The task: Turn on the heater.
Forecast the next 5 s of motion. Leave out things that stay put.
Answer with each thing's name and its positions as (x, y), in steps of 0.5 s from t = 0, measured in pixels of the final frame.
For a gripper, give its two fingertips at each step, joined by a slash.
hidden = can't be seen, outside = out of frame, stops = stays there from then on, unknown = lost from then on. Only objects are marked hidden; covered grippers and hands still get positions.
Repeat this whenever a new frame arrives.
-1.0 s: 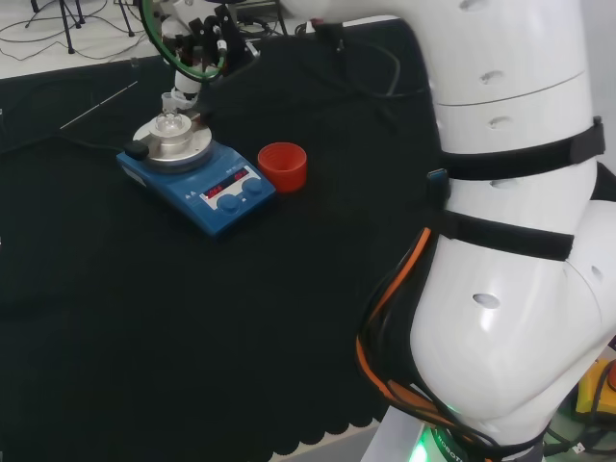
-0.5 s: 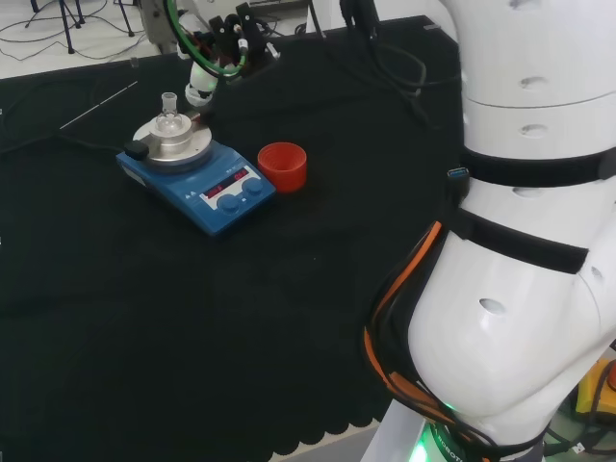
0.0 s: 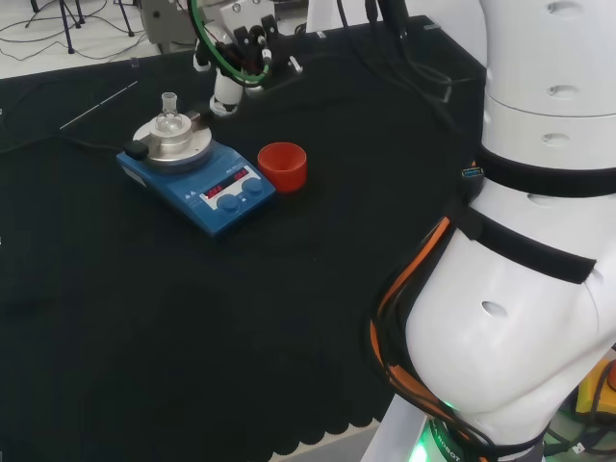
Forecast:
robot gripper: (201, 67)/(222, 113) (220, 93)/(247, 133) (223, 116)/(256, 145) (225, 138)/(264, 157) (227, 156)/(271, 169) (227, 168)/(270, 179) (222, 178)/(265, 187) (227, 186)/(269, 192) (230, 189)/(271, 195) (229, 193)/(271, 200) (226, 193)/(268, 201)

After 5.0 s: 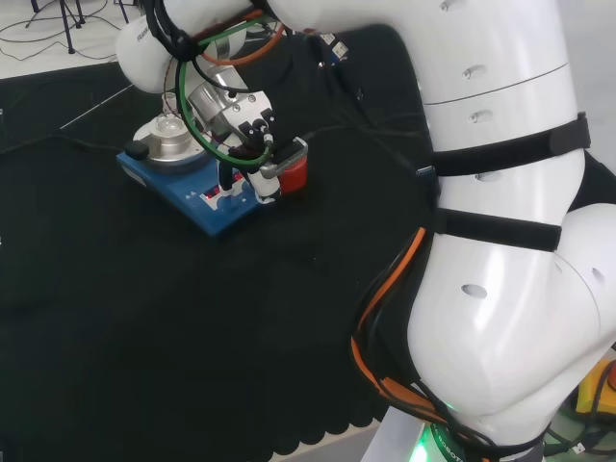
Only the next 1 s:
robot gripper: (226, 193)/(268, 201) (225, 193)/(267, 201) (223, 156)/(269, 165)

